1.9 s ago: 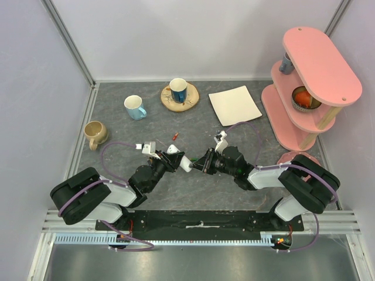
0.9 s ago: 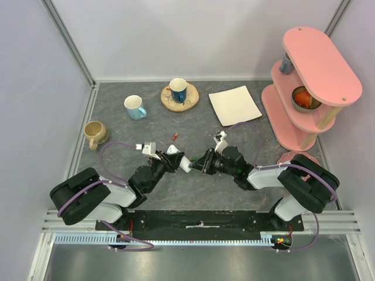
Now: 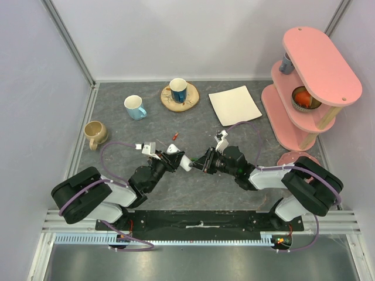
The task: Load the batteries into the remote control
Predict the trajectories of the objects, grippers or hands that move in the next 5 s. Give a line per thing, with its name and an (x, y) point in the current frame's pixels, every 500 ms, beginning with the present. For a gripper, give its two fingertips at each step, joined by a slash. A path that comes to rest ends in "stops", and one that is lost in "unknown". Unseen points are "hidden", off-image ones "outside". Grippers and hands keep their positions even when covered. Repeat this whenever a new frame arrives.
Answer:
white remote control: (179, 157) (179, 158) (179, 157) (179, 156) (179, 157) (180, 157) (180, 157) (181, 158) (181, 160) (182, 163) (183, 166)
white battery cover: (185, 164) (185, 164) (185, 163) (185, 162) (185, 163) (186, 164) (186, 164) (186, 165) (187, 167) (187, 170) (187, 174)
robot's left gripper: (181, 151)/(184, 151) (181, 151)/(183, 151) (180, 150)/(183, 151) (179, 149)/(182, 149) (180, 150)/(183, 151) (181, 150)/(184, 151) (182, 151)/(184, 151) (182, 151)/(185, 151) (182, 153)/(185, 153) (182, 155)/(185, 156) (183, 160)/(186, 160)

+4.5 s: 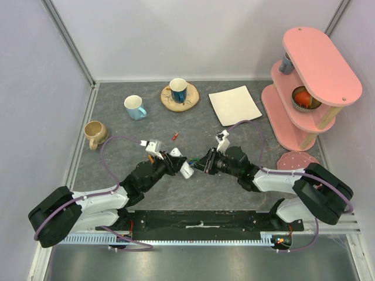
white remote control: (182, 163) (183, 166) (184, 167) (186, 168) (187, 169) (187, 169) (186, 168) (181, 169) (178, 174) (177, 178) (177, 181)
white battery cover: (187, 170) (187, 174) (189, 175) (191, 176) (191, 177) (192, 177) (193, 173) (210, 163) (220, 159) stops
robot's left gripper: (183, 156)/(186, 157) (183, 160)/(186, 160) (184, 161)/(187, 161) (187, 161)/(190, 161) (189, 162)/(191, 162) (189, 162)/(191, 162) (188, 162)/(190, 162) (182, 161)/(184, 161) (179, 168)/(181, 167) (177, 170)/(179, 170) (179, 174)/(180, 174)
robot's right gripper: (191, 166)/(192, 166) (190, 164)/(194, 164) (196, 166)/(205, 162) (195, 181)/(205, 173) (193, 180)/(201, 173) (193, 179)/(199, 174) (194, 178)/(198, 175) (206, 169)/(210, 167) (225, 166)/(229, 165) (219, 165)/(232, 162) (216, 157)/(229, 154)

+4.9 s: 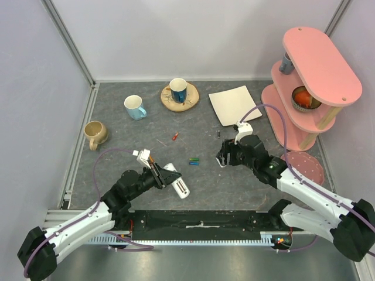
white remote control: (177, 181) (176, 181) (180, 186) (182, 190) (181, 189) (181, 188) (180, 189) (178, 189) stops
robot's left gripper: (178, 174)/(180, 174) (179, 174)/(180, 175) (186, 183)/(187, 185) (187, 183)/(187, 185) (186, 181)/(186, 183) (186, 181)/(186, 183) (184, 182)/(184, 183) (182, 182)/(183, 184) stops
robot's right gripper: (217, 155)/(230, 153) (212, 147)/(224, 145) (213, 141)/(224, 140) (220, 133)/(229, 132) (216, 132)/(223, 131) (218, 132)/(221, 131) (219, 136)/(219, 136) (211, 154)/(211, 154) (210, 174)/(210, 174) (210, 181)/(210, 181) (203, 178)/(203, 177)

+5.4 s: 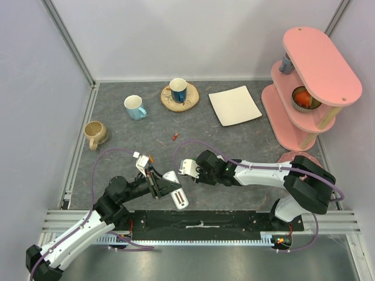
robot's left gripper: (180, 183)/(181, 184) (180, 182)/(180, 183) (177, 180)/(178, 181) (175, 177)/(176, 178) stops
robot's right gripper: (204, 179)/(204, 175) (199, 163)/(211, 149) (197, 164)/(217, 161) (197, 160)/(216, 160) (198, 168)/(212, 169) (200, 175)/(214, 176) (201, 176)/(214, 178) (203, 176)/(213, 177) (205, 173)/(213, 172) (200, 162)/(204, 155) (203, 172)/(205, 164)

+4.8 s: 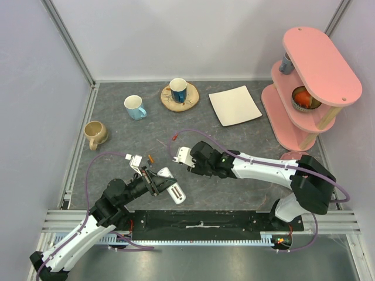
robot's right gripper: (203, 170)/(205, 162) (204, 173)/(206, 166) (204, 175)/(206, 168) (204, 175)/(206, 168) (205, 178)/(209, 166) (197, 157)/(211, 145) (202, 156)/(205, 157) (206, 171)/(212, 172) (204, 170)/(212, 172) (206, 172)/(210, 172) (206, 173)/(209, 173)

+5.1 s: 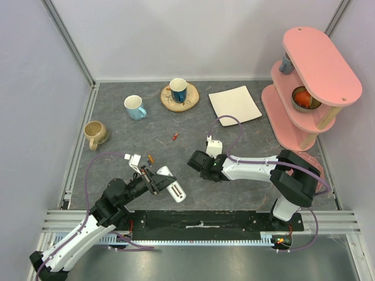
white remote control: (172, 184) (175, 181) (179, 179) (184, 176) (185, 172) stops
black battery: hidden hidden (204, 170) (199, 175) (191, 178) stops
robot's left gripper: (174, 176)/(175, 177) (176, 175)/(177, 176) (180, 171)/(182, 171) (186, 169)/(187, 168) (188, 164)/(189, 164) stops
robot's right gripper: (207, 173)/(208, 173) (211, 175)/(211, 175) (208, 172)/(208, 172) (202, 178)/(202, 178) (196, 185)/(196, 185) (193, 179)/(193, 179) (194, 177)/(194, 177) (193, 178)/(193, 178) (193, 179)/(193, 179) (191, 178)/(191, 178) (190, 178)/(190, 178)

